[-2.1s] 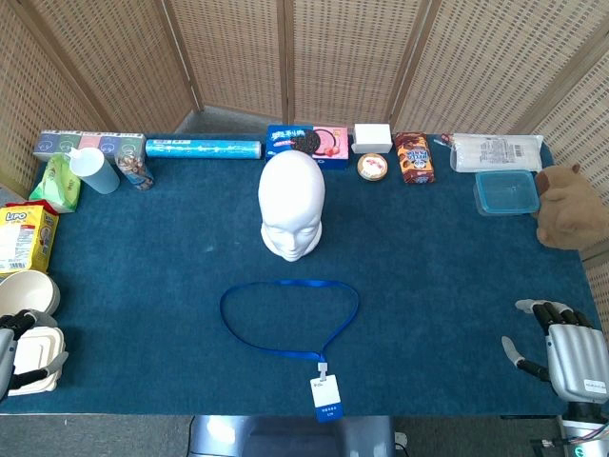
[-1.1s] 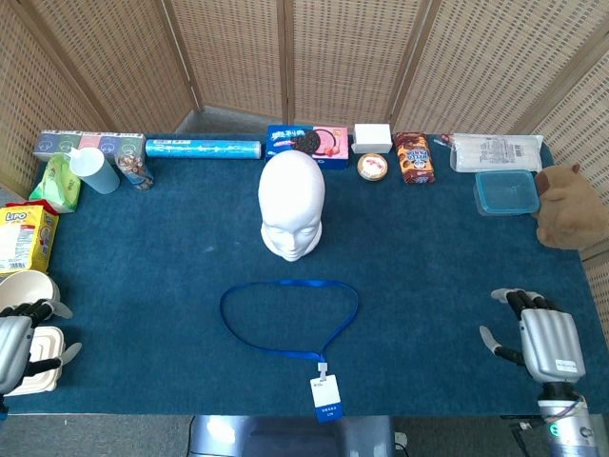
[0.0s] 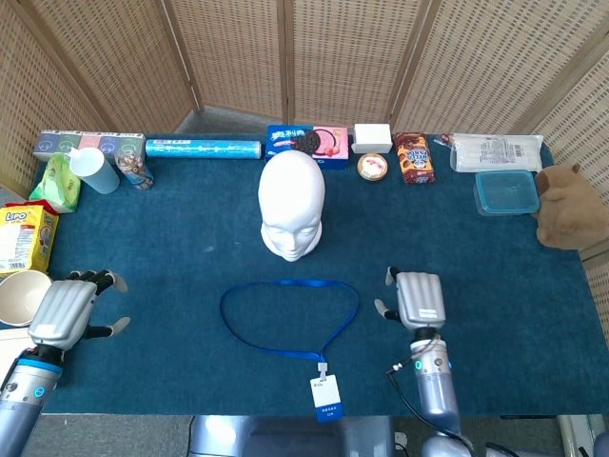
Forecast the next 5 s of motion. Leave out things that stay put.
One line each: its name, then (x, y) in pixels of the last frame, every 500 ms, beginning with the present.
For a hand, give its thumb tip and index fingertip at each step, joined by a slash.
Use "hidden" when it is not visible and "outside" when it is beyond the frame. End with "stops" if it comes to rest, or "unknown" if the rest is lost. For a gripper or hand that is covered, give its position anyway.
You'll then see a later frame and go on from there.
left robot hand: (129, 319)/(126, 290) (131, 319)/(128, 290) (129, 320)/(125, 291) (128, 321)/(124, 293) (126, 321)/(122, 294) (123, 322)/(119, 294) (127, 321)/(123, 295) (142, 313)/(139, 287) (170, 302)/(168, 278) (209, 296)/(206, 283) (229, 294)/(227, 283)
right robot hand: (376, 300)/(387, 284) (358, 296)/(370, 282) (355, 294)/(365, 281) (356, 294)/(364, 282) (353, 293)/(360, 282) (360, 294)/(361, 285) (359, 294)/(360, 286) (358, 296)/(359, 288) (353, 298)/(353, 292) stops

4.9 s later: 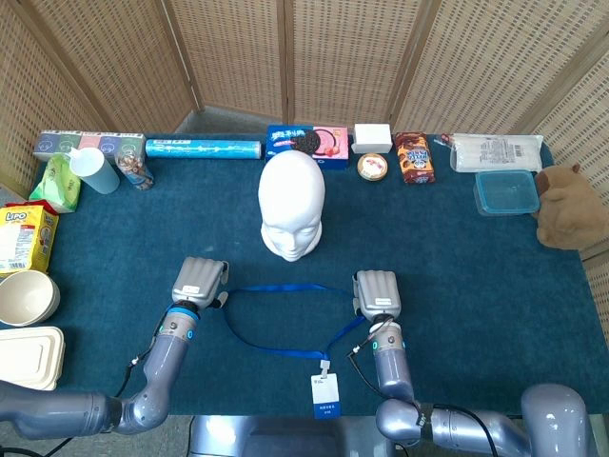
blue lanyard with ID badge: (301, 343) (301, 343) (301, 343) (301, 343) (299, 341) (293, 326) (285, 288) (272, 252) (269, 223) (275, 207) (278, 202)
left robot hand: (226, 293)/(225, 283) (237, 295)/(235, 286) (242, 295)/(241, 288) (242, 294)/(241, 289) (236, 291)/(235, 287) (228, 276)/(226, 271) (223, 247)/(222, 241) (213, 210)/(212, 204) (208, 176)/(207, 171) (216, 156)/(214, 152) (223, 149)/(221, 144)
right robot hand: (355, 300)/(355, 294) (358, 301)/(358, 295) (361, 301)/(361, 296) (362, 302)/(362, 296) (353, 302)/(353, 296) (337, 295)/(338, 290) (320, 276)/(322, 271) (312, 243)/(316, 239) (309, 210)/(313, 205) (316, 181)/(320, 176) (314, 167)/(318, 162)

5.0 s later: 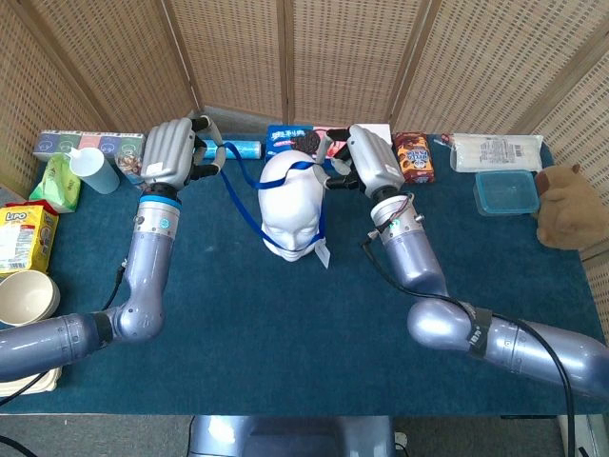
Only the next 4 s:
blue lanyard with ID badge: (278, 202) (279, 195) (280, 194) (285, 192) (292, 208) (304, 241) stops
left robot hand: (223, 149)/(221, 144) (218, 140)/(216, 135) (218, 141)/(216, 136) (214, 149)/(212, 144) (223, 159)/(217, 136) (233, 185)/(218, 124) (204, 211)/(190, 145) (130, 265)/(115, 201) (58, 327)/(38, 272)
right robot hand: (314, 167)/(318, 162) (307, 158)/(310, 153) (315, 150)/(319, 146) (343, 144)/(346, 139) (346, 147)/(347, 136) (340, 159)/(339, 132) (352, 170)/(354, 137) (391, 213)/(391, 177) (455, 285)/(455, 253)

